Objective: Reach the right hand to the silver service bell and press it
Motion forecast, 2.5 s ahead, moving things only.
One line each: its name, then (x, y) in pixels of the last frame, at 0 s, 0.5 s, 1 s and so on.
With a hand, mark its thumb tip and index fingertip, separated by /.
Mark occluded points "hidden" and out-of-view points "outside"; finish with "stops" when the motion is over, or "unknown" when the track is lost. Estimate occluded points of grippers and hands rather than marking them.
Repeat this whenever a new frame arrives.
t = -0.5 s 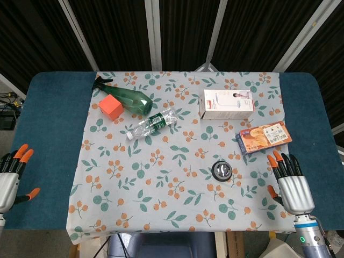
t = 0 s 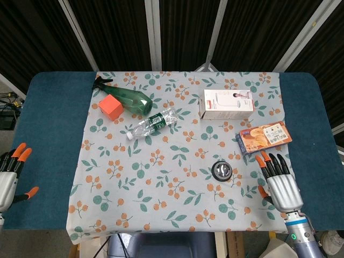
right robot hand: (260, 187)/(256, 156) (239, 183)/(231, 161) (237, 185)/(227, 164) (235, 187)/(224, 165) (237, 189)/(226, 168) (237, 184)/(228, 160)

